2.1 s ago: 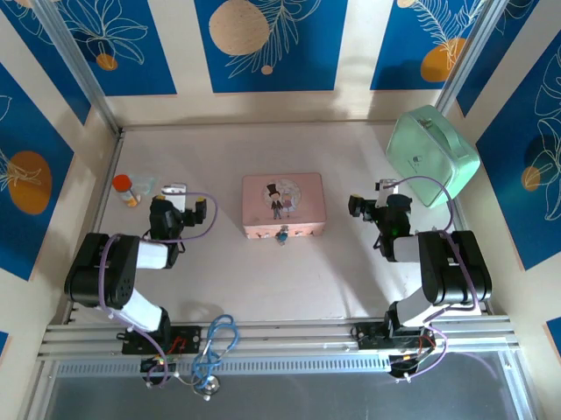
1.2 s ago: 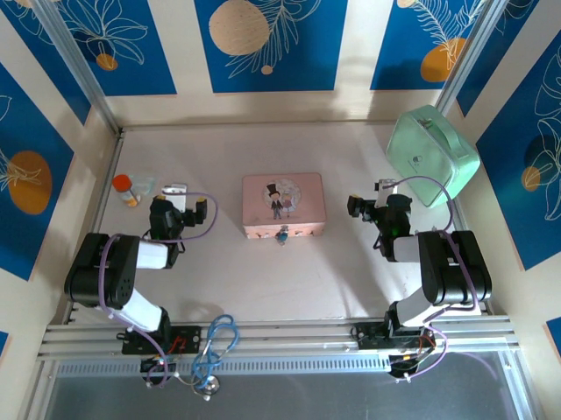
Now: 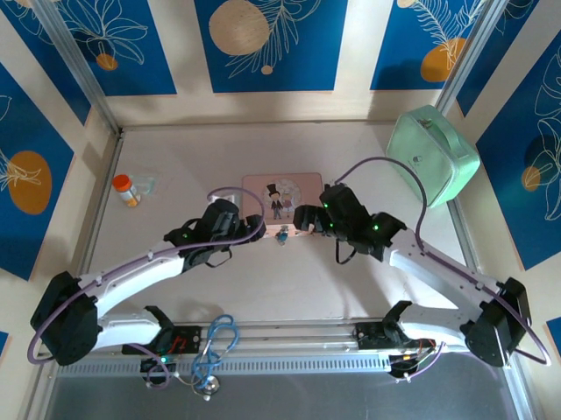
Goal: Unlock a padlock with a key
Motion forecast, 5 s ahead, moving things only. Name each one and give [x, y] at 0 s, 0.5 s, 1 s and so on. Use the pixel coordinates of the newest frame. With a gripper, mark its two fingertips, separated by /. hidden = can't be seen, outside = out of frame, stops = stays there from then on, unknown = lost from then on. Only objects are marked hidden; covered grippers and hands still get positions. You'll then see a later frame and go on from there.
left gripper: [233, 210]/[261, 224] [242, 212]/[268, 226] [243, 210]/[268, 224] [240, 210]/[266, 224] [237, 215]/[262, 229] [235, 219]/[261, 233] [235, 222]/[260, 236] [239, 225]/[264, 239] [247, 228]/[270, 243] [260, 234]/[280, 250] [267, 231]/[285, 249]
right gripper: [298, 222]/[328, 210] [286, 234]/[311, 221] [273, 235]/[296, 224] [272, 234]/[295, 224] [270, 236]/[292, 227] [270, 236]/[292, 228] [271, 235]/[293, 229] [274, 236]/[291, 232] [279, 237]/[289, 235] [278, 233]/[287, 232] [279, 232]/[288, 231]

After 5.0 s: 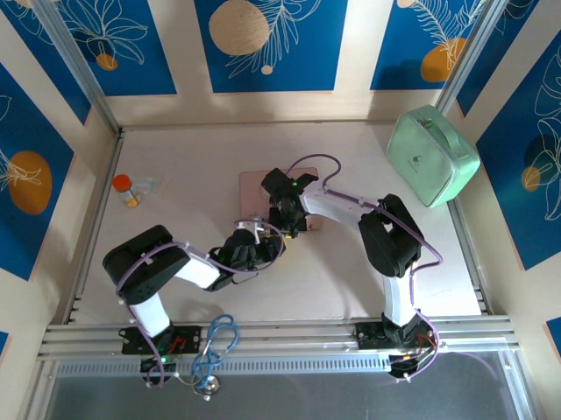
left gripper: [267, 231]/[285, 249] [269, 231]/[284, 249] [273, 233]/[284, 246] [278, 234]/[285, 242] [281, 235]/[285, 240] [281, 235]/[285, 240] [281, 235]/[285, 240] [281, 235]/[285, 240] [271, 228]/[286, 241] [265, 230]/[278, 243] [273, 235]/[279, 241]
right gripper: [279, 232]/[288, 231] [280, 231]/[289, 231] [279, 227]/[292, 225] [277, 223]/[296, 220] [275, 221]/[298, 216] [275, 224]/[296, 221] [275, 227]/[293, 225] [278, 228]/[288, 228] [278, 227]/[287, 227] stops

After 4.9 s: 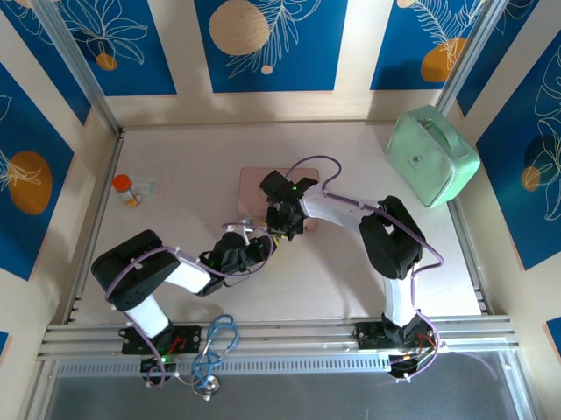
left gripper: [272, 234]/[278, 241] [278, 236]/[281, 241] [279, 236]/[282, 241] [279, 236]/[282, 240] [280, 236]/[284, 239] [279, 237]/[286, 239] [267, 234]/[285, 237] [242, 222]/[271, 228] [228, 209]/[257, 220] [227, 203]/[254, 215] [226, 197]/[251, 211]
right gripper: [275, 230]/[284, 230] [276, 230]/[285, 230] [277, 230]/[286, 230] [277, 230]/[286, 230] [277, 230]/[286, 230] [275, 229]/[290, 230] [270, 229]/[294, 230] stops

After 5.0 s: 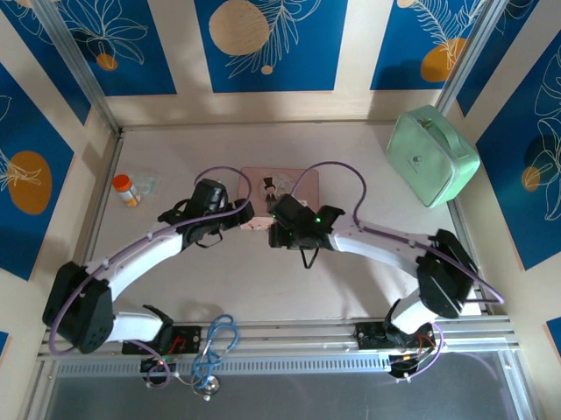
right gripper: [272, 239]/[296, 230] [280, 238]/[305, 228] [264, 237]/[289, 229] [266, 241]/[289, 234] [266, 241]/[288, 234] [265, 238]/[286, 233] [266, 239]/[286, 235] [268, 241]/[286, 237] [269, 242]/[287, 239] [268, 240]/[286, 236] [266, 238]/[286, 233]

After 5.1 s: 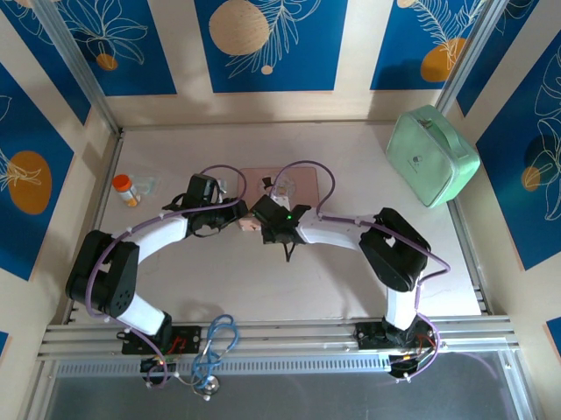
right gripper: [266, 238]/[286, 233] [267, 237]/[283, 232] [269, 236]/[281, 231] [267, 234]/[274, 230] [268, 234]/[273, 231] [271, 235]/[275, 232] [269, 233]/[273, 229] [272, 234]/[276, 230] [276, 232]/[281, 229] stops

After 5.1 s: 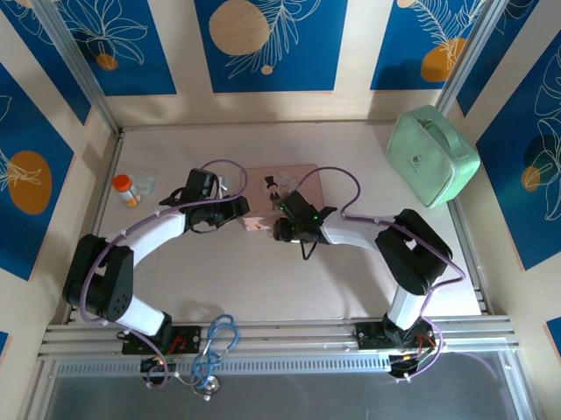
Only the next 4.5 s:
right gripper: [276, 232]/[281, 228] [272, 230]/[277, 227] [274, 230]/[279, 227] [278, 232]/[283, 228] [275, 227]/[288, 224] [274, 228]/[293, 226] [273, 229]/[294, 228] [279, 233]/[301, 227] [288, 237]/[308, 225] [293, 238]/[313, 225]

